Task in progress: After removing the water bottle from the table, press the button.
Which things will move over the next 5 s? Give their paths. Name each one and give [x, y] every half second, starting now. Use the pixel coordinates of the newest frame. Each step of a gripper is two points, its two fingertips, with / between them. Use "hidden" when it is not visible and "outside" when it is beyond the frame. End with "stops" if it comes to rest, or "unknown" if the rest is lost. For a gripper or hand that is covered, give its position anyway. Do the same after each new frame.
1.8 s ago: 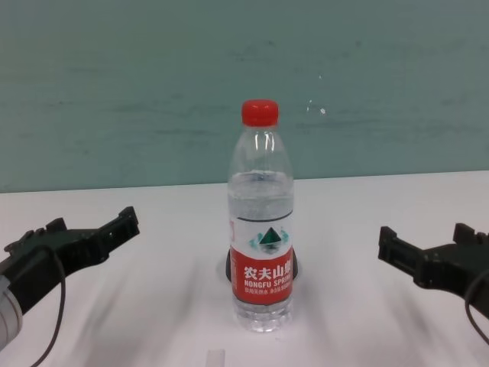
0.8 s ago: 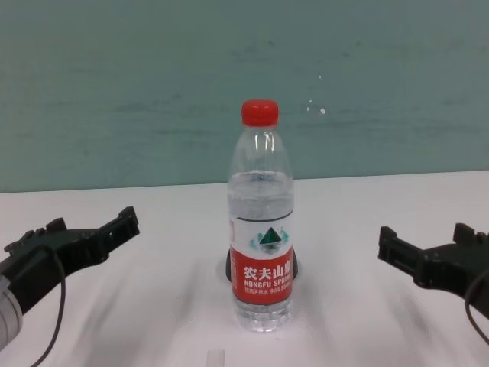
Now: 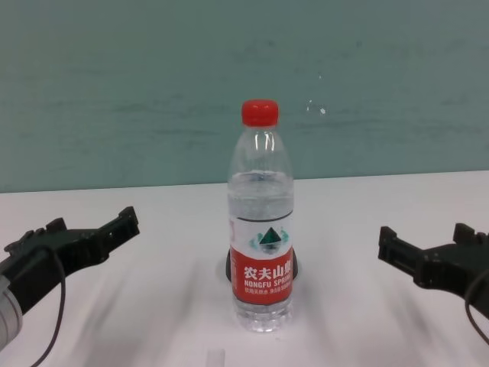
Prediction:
left gripper: [132, 219]/[60, 229] [131, 215]/[60, 224] [149, 205]/[78, 209] [159, 204]/[87, 205] [184, 216]/[111, 216] [215, 223]/[141, 219] [232, 227]/[160, 219] [242, 221]/[170, 214] [251, 218]/[180, 211] [249, 218]/[178, 211] [218, 218]/[146, 212]

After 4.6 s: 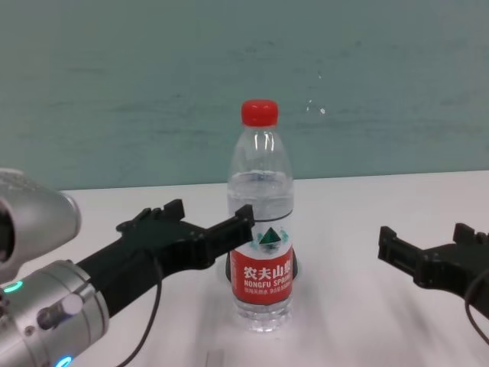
left gripper: [248, 219]/[176, 212] [210, 218]/[138, 212] [163, 211]/[93, 204] [131, 213]/[62, 206] [116, 226]/[49, 219] [105, 232]/[37, 225] [97, 231]/[28, 223] stops
right gripper: [384, 239]/[461, 236] [384, 239]/[461, 236] [384, 239]/[461, 236] [384, 239]/[461, 236] [384, 239]/[461, 236] [384, 239]/[461, 236] [384, 239]/[461, 236] [383, 237]/[460, 233] [361, 214]/[438, 208] [322, 194]/[400, 186] [288, 201]/[367, 191]

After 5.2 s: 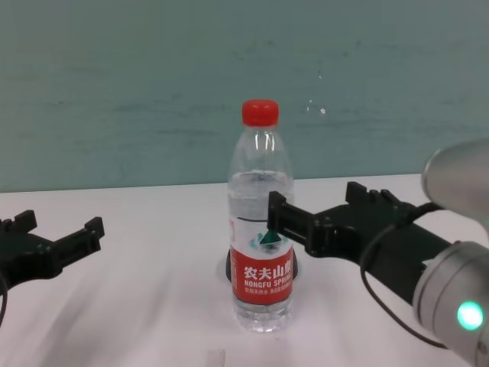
right gripper: [274, 206]/[353, 196] [253, 213]/[334, 201] [246, 206]/[324, 196] [247, 208]/[321, 197] [249, 225]/[321, 216] [242, 223]/[312, 214] [236, 221]/[304, 212] [233, 219]/[301, 209] [233, 216]/[299, 207] [237, 215]/[298, 207] [239, 214]/[296, 208]

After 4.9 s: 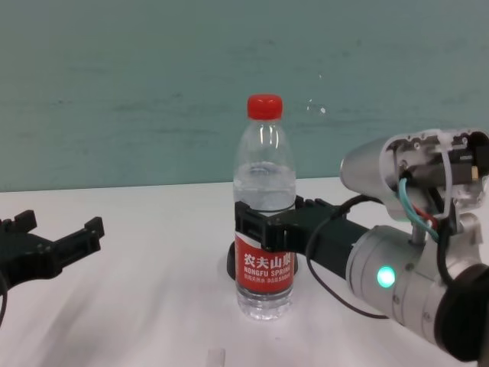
clear water bottle with red cap and label: [264, 212] [264, 212] [263, 201] [267, 180] [344, 135] [442, 133] [487, 170] [487, 185] [487, 205] [487, 208] [487, 213]
right gripper: [239, 214]/[296, 208] [241, 213]/[295, 209] [240, 203]/[295, 198] [243, 183]/[300, 178] [320, 142]/[380, 138] [415, 138]/[483, 136] [471, 173]/[487, 172] [469, 190]/[487, 190] [470, 208]/[487, 207] [471, 212]/[487, 212] [466, 213]/[487, 211]

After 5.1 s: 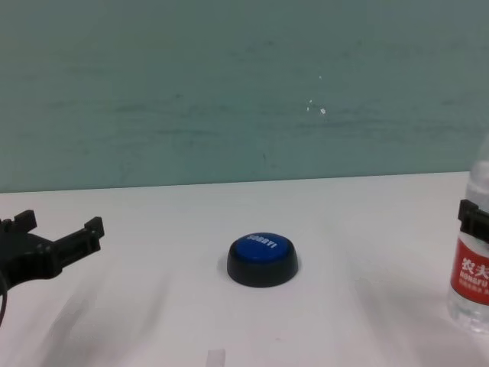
right gripper: [464, 213]/[487, 210] [462, 213]/[487, 210] [458, 213]/[487, 210] [464, 216]/[487, 212] [458, 220]/[487, 216] [415, 218]/[480, 212] [371, 206]/[452, 198] [344, 188]/[416, 177] [324, 180]/[390, 169] [303, 182]/[364, 171] [282, 183]/[339, 172]

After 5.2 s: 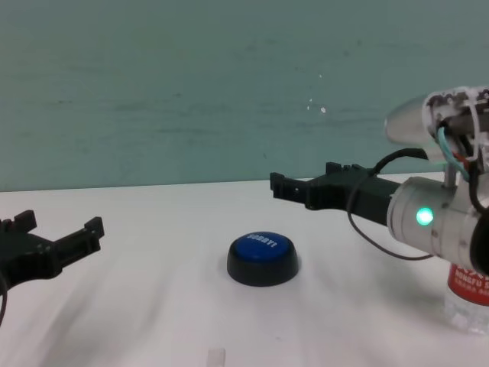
right gripper: [274, 183]/[331, 173] [259, 186]/[314, 176] [245, 191]/[300, 181] [241, 204]/[297, 194] [255, 216]/[310, 206] [264, 228]/[319, 219] [263, 231]/[318, 222] [263, 234]/[317, 226] [263, 238]/[317, 230] [264, 242]/[317, 234] [265, 245]/[318, 236]

